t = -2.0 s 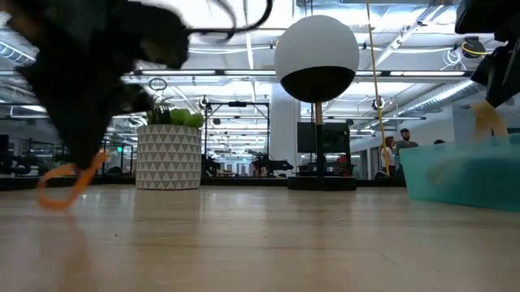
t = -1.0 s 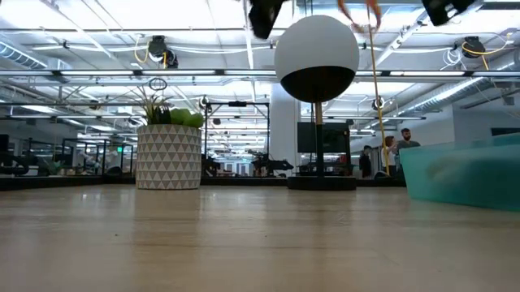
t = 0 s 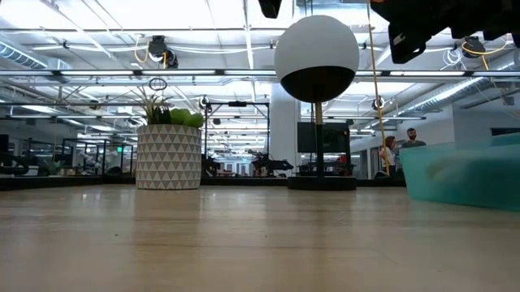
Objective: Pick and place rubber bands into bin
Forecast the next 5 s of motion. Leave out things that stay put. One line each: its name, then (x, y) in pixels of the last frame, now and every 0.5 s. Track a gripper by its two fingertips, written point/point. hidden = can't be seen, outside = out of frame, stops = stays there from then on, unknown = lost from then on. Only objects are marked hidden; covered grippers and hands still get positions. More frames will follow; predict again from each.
orange rubber band: (376, 1) (362, 2) (366, 2) (366, 6) (370, 11) (392, 23) hidden hidden hidden hidden hidden
robot's left gripper: outside outside outside outside outside (294, 75)/(299, 54) (291, 80)/(296, 60) (291, 80)/(296, 60) (284, 81)/(284, 55) (283, 82)/(284, 55) (140, 137)/(135, 128)
robot's right gripper: outside/(370, 14) outside/(354, 5) outside outside outside (398, 6)/(398, 6) (498, 70)/(498, 70) outside outside outside outside

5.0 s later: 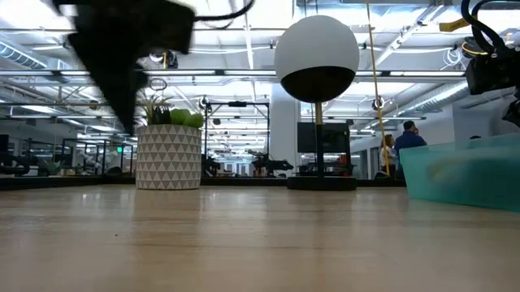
red rubber band: hidden hidden hidden hidden hidden hidden (39, 181) (118, 126) (215, 45) (220, 35) (222, 30)
robot's left gripper: (140, 137)/(135, 128) outside outside outside outside outside outside (143, 92)/(143, 92) (219, 0)/(219, 0) (225, 2)/(224, 2) (225, 2)/(224, 1)
robot's right gripper: outside outside outside outside outside outside outside outside outside outside/(352, 9) (297, 18)/(289, 42)

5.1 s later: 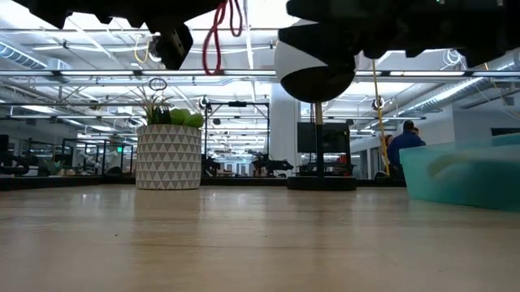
red rubber band: (222, 28) (263, 28) (303, 47) (295, 51) (296, 56) (318, 54) (415, 25) (489, 62) hidden hidden hidden
robot's left gripper: outside outside outside (297, 11)/(297, 9) (298, 10)/(298, 6) (280, 52)/(281, 27) (231, 113)/(231, 93) stops
robot's right gripper: (285, 21)/(279, 45) (274, 27)/(270, 49) (275, 32)/(271, 53) (273, 44)/(273, 48) (273, 47)/(273, 47) (305, 44)/(305, 44) (416, 34)/(416, 34) (512, 85)/(512, 85) outside outside outside

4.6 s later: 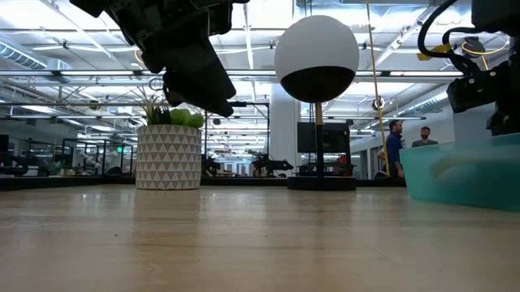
robot's left gripper: (233, 113)/(234, 94) (233, 112)/(235, 93) (233, 112)/(235, 93) (234, 107)/(234, 89) (236, 86)/(235, 65) (224, 36)/(221, 14) (166, 27)/(158, 6) (137, 34)/(126, 13) (126, 51)/(114, 32) (129, 68)/(116, 50) (129, 80)/(116, 63)
robot's right gripper: outside outside outside (494, 82)/(487, 105) outside/(425, 11) (413, 12)/(398, 34) (419, 34)/(409, 51) (427, 37)/(417, 53) (429, 47)/(419, 62) (420, 69)/(411, 84) (416, 71)/(408, 85)

